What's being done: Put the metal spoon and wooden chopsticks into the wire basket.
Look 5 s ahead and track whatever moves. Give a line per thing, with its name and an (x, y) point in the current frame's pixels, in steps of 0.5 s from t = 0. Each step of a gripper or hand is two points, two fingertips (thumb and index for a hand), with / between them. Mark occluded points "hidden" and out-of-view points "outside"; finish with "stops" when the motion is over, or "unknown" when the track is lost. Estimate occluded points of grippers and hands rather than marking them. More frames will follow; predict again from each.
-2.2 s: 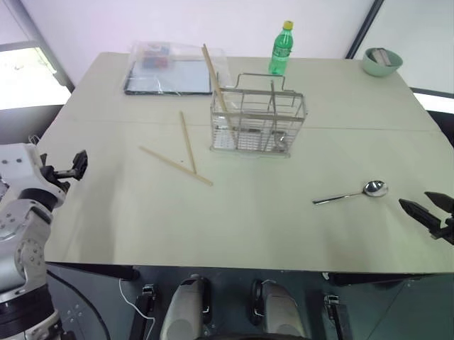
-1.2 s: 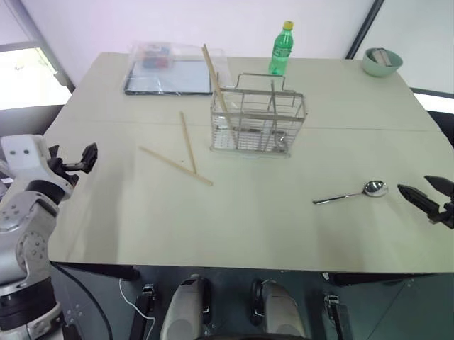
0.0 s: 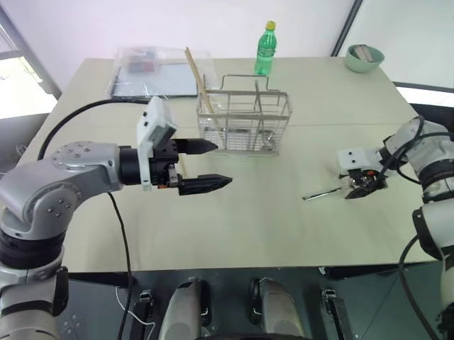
metal spoon: (340, 188) (328, 184) (302, 106) (278, 57) (266, 88) (266, 116) (271, 116) stops
wooden chopstick: hidden (166, 169) (166, 169) (166, 169) (166, 169) (167, 168) (171, 167) (174, 166) (177, 166) stops
left gripper: (233, 179)/(219, 147) (230, 166)/(214, 133) (222, 146)/(205, 117) (217, 132)/(199, 102) (210, 116)/(188, 89) (171, 108)/(141, 94) (120, 130)/(88, 131) (145, 135)/(117, 139) (146, 143)/(132, 145) (139, 144)/(133, 146) (147, 134)/(129, 136)
right gripper: (345, 198)/(342, 178) (329, 187)/(330, 183) (298, 112)/(300, 108) (273, 68)/(275, 65) (273, 78)/(281, 71) (292, 88)/(304, 71) (299, 134)/(301, 109) (293, 138)/(296, 114) (294, 136)/(299, 113) (294, 132)/(299, 109) (291, 131)/(296, 107)
human hand: outside outside outside outside (440, 90)/(429, 91) (437, 93)/(426, 91) (446, 102)/(438, 99) outside outside outside outside

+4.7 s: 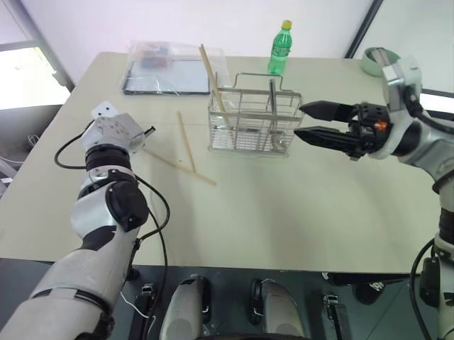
wooden chopstick: (179, 166) (179, 166) (179, 166) (176, 169) (182, 150) (201, 99) (220, 47) (229, 64) (232, 85) stops
left gripper: (135, 143)/(130, 144) (155, 128)/(128, 131) (157, 139)/(131, 144) (152, 147)/(139, 151) (160, 126)/(155, 128) (188, 69)/(183, 70) (216, 11)/(211, 12) (231, 2)/(209, 2) (219, 17)/(180, 16) (168, 92)/(135, 88) (190, 122)/(163, 121)
right gripper: (293, 131)/(298, 108) (289, 130)/(294, 107) (289, 136)/(294, 114) (289, 138)/(294, 115) (293, 135)/(300, 113) (304, 131)/(313, 111) (315, 128)/(326, 109) (316, 122)/(328, 104) (312, 118)/(324, 101) (306, 119)/(317, 102) (302, 124)/(312, 106)

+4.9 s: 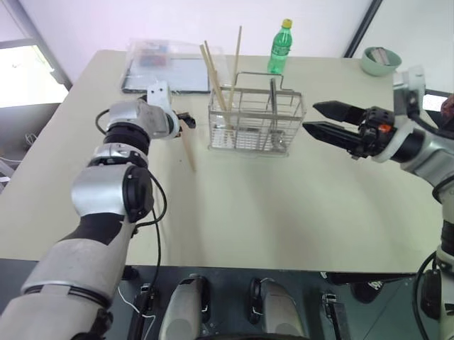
left gripper: (192, 122)/(163, 120) (183, 124)/(164, 124) (173, 127)/(164, 127) (166, 123)/(161, 123) (177, 124)/(160, 123) (180, 129)/(164, 128) (172, 130)/(165, 130) (172, 125)/(155, 125) (178, 127)/(153, 129) (182, 132)/(160, 132) (179, 131)/(168, 131)
right gripper: (302, 124)/(312, 106) (303, 125)/(313, 106) (303, 126)/(314, 107) (304, 119)/(316, 101) (306, 111)/(317, 93) (309, 113)/(320, 96) (310, 117)/(322, 100) (308, 115)/(320, 98) (308, 117)/(319, 100) (311, 112)/(323, 96) (312, 111)/(325, 96)

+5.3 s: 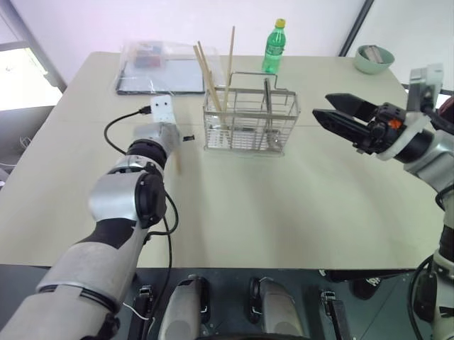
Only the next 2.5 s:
wooden chopstick: (177, 143) (153, 31) (222, 32) (223, 61) (227, 82) (224, 85)
left gripper: (177, 130)/(172, 130) (140, 0)/(135, 1) (222, 0)/(217, 0) (228, 16)/(218, 16) (232, 16)/(199, 16) (199, 4)/(162, 0)
right gripper: (312, 111)/(325, 96) (319, 109)/(331, 93) (321, 113)/(335, 98) stops

